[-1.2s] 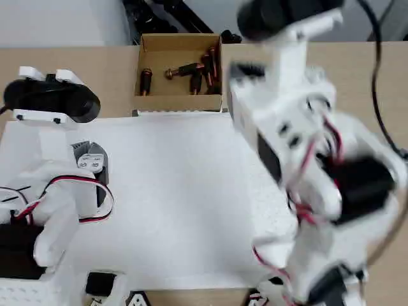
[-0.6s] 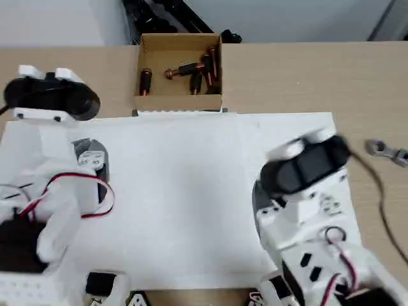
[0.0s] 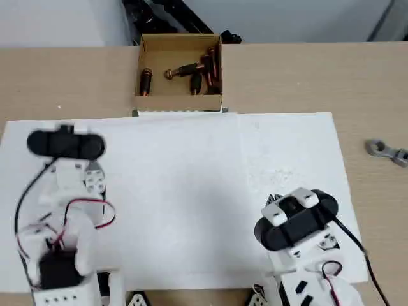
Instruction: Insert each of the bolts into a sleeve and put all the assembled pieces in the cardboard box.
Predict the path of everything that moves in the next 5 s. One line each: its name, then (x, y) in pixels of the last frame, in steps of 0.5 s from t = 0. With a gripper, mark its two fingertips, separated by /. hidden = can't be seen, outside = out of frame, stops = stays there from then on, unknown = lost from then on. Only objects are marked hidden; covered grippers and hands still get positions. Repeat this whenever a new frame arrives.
left gripper: (83, 166)/(91, 163) (82, 177)/(89, 174) (81, 188)/(88, 185) (81, 192)/(88, 189) stops
right gripper: (270, 197)/(277, 196) (263, 202)/(270, 200) (256, 208)/(262, 205) (251, 212)/(258, 209) stops

